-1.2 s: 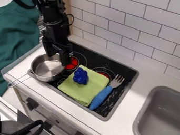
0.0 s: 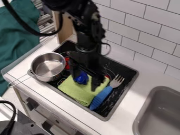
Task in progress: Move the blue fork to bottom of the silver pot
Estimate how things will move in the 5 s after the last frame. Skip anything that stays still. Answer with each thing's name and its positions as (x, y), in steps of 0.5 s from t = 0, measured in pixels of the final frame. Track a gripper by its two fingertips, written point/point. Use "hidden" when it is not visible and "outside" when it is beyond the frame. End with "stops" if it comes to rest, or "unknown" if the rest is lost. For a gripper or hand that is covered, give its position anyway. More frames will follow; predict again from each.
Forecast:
blue-handled fork: (106, 92) (106, 92) (106, 92) (106, 92) (106, 92) (106, 92) (106, 92) (106, 92) (109, 94) (110, 96) (112, 93)
black robot gripper: (75, 79)/(93, 91) (89, 87)/(110, 99) (95, 89)/(115, 102) (93, 89)/(113, 101) (92, 89)/(111, 101) (92, 90)/(111, 103) (94, 92)/(113, 105) (98, 94)/(117, 106) (101, 94)/(117, 105) (105, 95)/(116, 102) (109, 90)/(118, 97)

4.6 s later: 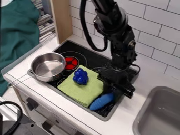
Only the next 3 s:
blue-handled fork: (110, 97) (113, 92) (116, 87) (106, 65) (91, 45) (84, 46) (85, 54)
black robot gripper: (106, 95)/(115, 101) (110, 89)/(119, 96) (114, 83)/(122, 90) (105, 63)/(113, 68) (91, 44)/(98, 48) (83, 45)/(90, 49) (85, 53)/(92, 57)

